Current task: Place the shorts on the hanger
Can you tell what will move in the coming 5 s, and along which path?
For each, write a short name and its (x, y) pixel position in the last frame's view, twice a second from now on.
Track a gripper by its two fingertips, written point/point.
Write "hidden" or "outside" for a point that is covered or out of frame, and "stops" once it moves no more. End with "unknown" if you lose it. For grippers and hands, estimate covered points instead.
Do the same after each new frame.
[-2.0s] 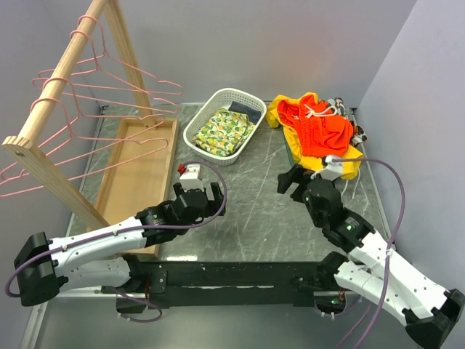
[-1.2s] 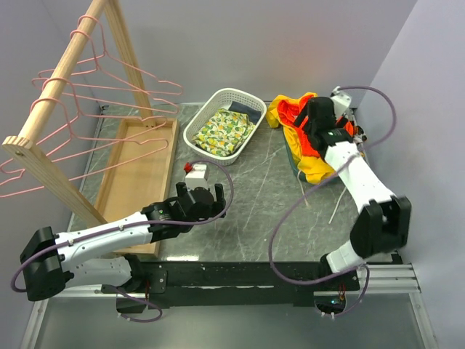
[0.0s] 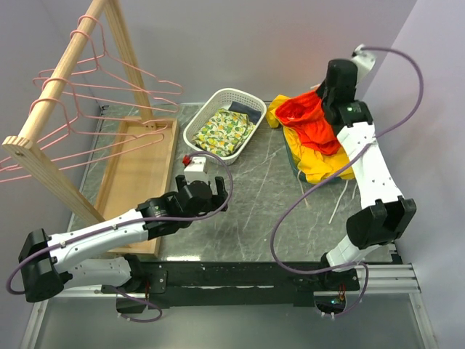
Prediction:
orange shorts: (311, 121) (315, 102) (294, 98) (287, 180) (266, 169) (266, 171) (265, 172) (265, 173) (267, 180) (248, 172) (239, 203)
robot's left gripper: (202, 192)/(227, 193) (200, 189)/(225, 190) (203, 177)/(228, 178) (219, 162)/(237, 167) (230, 185)/(249, 189) (228, 185)/(248, 186) (221, 187)/(239, 188) (231, 191)/(251, 194) (235, 178)/(235, 178) (216, 128)/(216, 128) (230, 189)/(230, 189)
robot's right gripper: (329, 85)/(329, 85) (338, 38)/(338, 38) (330, 32)/(330, 32) (302, 86)/(302, 86) (277, 118)/(277, 118) (277, 119)/(277, 119) (278, 120)/(278, 120) (278, 121)/(278, 121) (294, 140)/(294, 140) (299, 120)/(299, 120) (288, 182)/(291, 182)

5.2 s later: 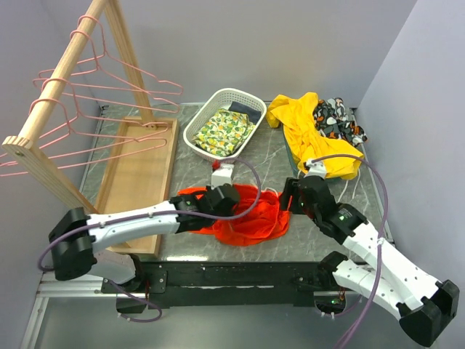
pink wire hanger: (75, 149) (75, 150) (75, 153) (75, 154) (73, 148) (71, 140) (74, 132) (99, 134) (160, 135) (239, 139) (287, 161)
robot's left gripper: (227, 203)/(234, 204) (212, 207)/(235, 209) (201, 220)/(223, 219) (201, 220)/(222, 219) (201, 219)/(222, 218) (201, 219)/(221, 218) (200, 219)/(220, 218) (200, 217)/(220, 216) (201, 216)/(221, 215) (204, 213)/(222, 212) (214, 204)/(227, 203)
robot's right gripper: (279, 197)/(297, 199) (241, 156)/(258, 147) (155, 149)/(163, 129) (141, 158)/(146, 135) (134, 164)/(137, 146) (131, 158)/(131, 158) (134, 150)/(134, 150) (162, 162)/(162, 162) (210, 174)/(210, 174) (289, 177)/(289, 177) (298, 202)/(298, 202)

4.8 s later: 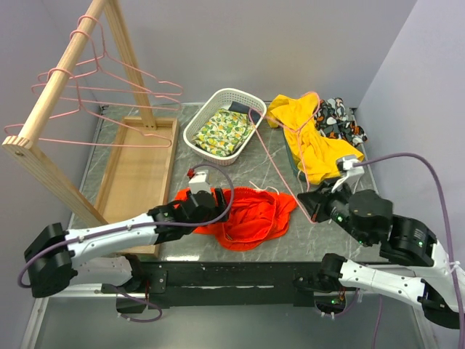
orange shorts: (237, 217) (235, 215) (234, 212) (232, 210) stops
pink wire hanger: (291, 148) (280, 189) (263, 205) (257, 205) (243, 204) (238, 201) (236, 199) stops
robot's left gripper: (213, 208)/(229, 207) (209, 193)/(210, 192) (212, 182)/(213, 182) (213, 179)/(214, 179) (222, 186)/(225, 187) (219, 189)/(234, 194) (233, 172)/(249, 178) (242, 176)/(242, 176) (234, 175)/(235, 175) (231, 172)/(232, 172) (224, 168)/(225, 168)
robot's right gripper: (297, 193)/(297, 193) (297, 221)/(297, 221) (291, 236)/(291, 236) (291, 236)/(291, 236) (263, 237)/(263, 237) (255, 228)/(255, 228) (254, 228)/(254, 228) (254, 227)/(255, 226) (264, 199)/(282, 199) (261, 205)/(275, 208) (273, 206)/(273, 206)

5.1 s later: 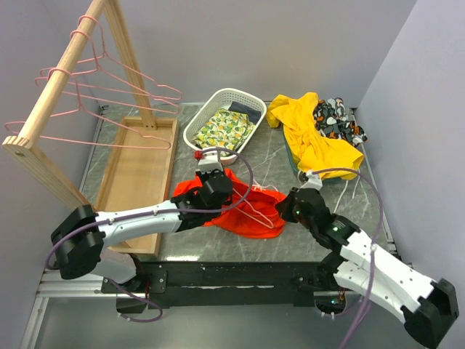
orange shorts: (231, 207) (234, 208) (235, 207) (238, 204) (250, 190) (251, 195) (249, 199) (243, 198) (243, 198) (246, 196) (249, 192)
pink wire hanger: (238, 196) (246, 191) (249, 187) (248, 183) (252, 147) (252, 144) (251, 141) (249, 135) (249, 135) (252, 135) (257, 135)
robot's left gripper: (221, 167)/(221, 167) (223, 161)/(223, 161) (225, 160)/(225, 160) (231, 163)/(231, 162) (245, 137)/(246, 137) (249, 126)/(250, 126) (248, 127)/(249, 127) (248, 118)/(249, 118) (251, 120)/(252, 120) (257, 123)/(259, 123) (245, 120)/(275, 126)
robot's right gripper: (277, 205)/(277, 205) (285, 209)/(285, 209) (288, 203)/(288, 203) (278, 192)/(278, 192) (283, 158)/(283, 158) (300, 156)/(300, 156) (267, 167)/(276, 165) (257, 197)/(272, 188) (236, 193)/(256, 190) (262, 188)/(262, 188) (272, 188)/(272, 188)

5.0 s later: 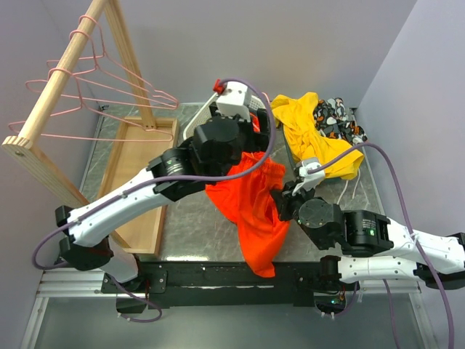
orange shorts: (248, 193) (254, 190) (260, 207) (245, 214) (212, 205) (186, 188) (181, 187) (177, 183) (167, 173) (145, 176) (133, 185)
pink wire hanger: (256, 135) (257, 141) (249, 167) (222, 183) (178, 168) (149, 150) (142, 145) (141, 135) (136, 129) (111, 135) (93, 144)
robot's left gripper: (246, 120)/(275, 125) (238, 156)/(260, 171) (258, 214)/(266, 238) (266, 251)/(271, 279) (255, 232)/(269, 253) (251, 218)/(268, 235) (255, 230)/(267, 253) (241, 235)/(252, 259) (251, 242)/(262, 266) (252, 225)/(269, 244) (252, 223)/(270, 240)
robot's right gripper: (272, 188)/(272, 188) (280, 188)/(280, 188) (287, 203)/(287, 203) (271, 214)/(271, 214) (231, 194)/(231, 194) (200, 177)/(200, 176) (195, 176)/(195, 176) (196, 166)/(196, 165) (191, 158)/(192, 158) (169, 165)/(169, 164) (160, 174)/(160, 173)

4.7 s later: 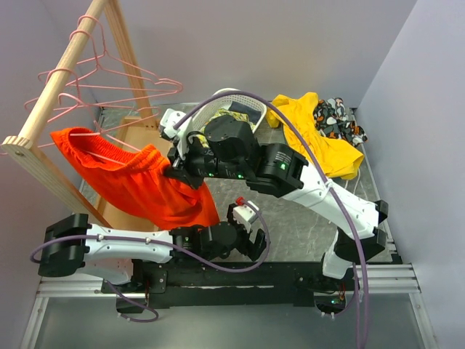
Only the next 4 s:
orange shorts: (138, 185) (129, 186) (121, 188) (119, 188) (117, 193) stops
pink wire hanger: (100, 144) (87, 145) (76, 147) (73, 146) (68, 151) stops
robot's left gripper: (252, 224)/(270, 241) (249, 222)/(268, 237) (247, 220)/(267, 233) (245, 220)/(266, 232) (242, 221)/(263, 232) (242, 222)/(262, 233) (240, 222)/(262, 233) (229, 212)/(252, 217) (220, 209)/(244, 212)
robot's right gripper: (164, 171)/(164, 170) (151, 169)/(151, 168) (140, 172)/(140, 172) (137, 172)/(137, 172) (128, 177)/(128, 176) (124, 183)/(128, 174) (154, 189)/(169, 156) (236, 172)/(262, 160) (264, 193)/(288, 194)

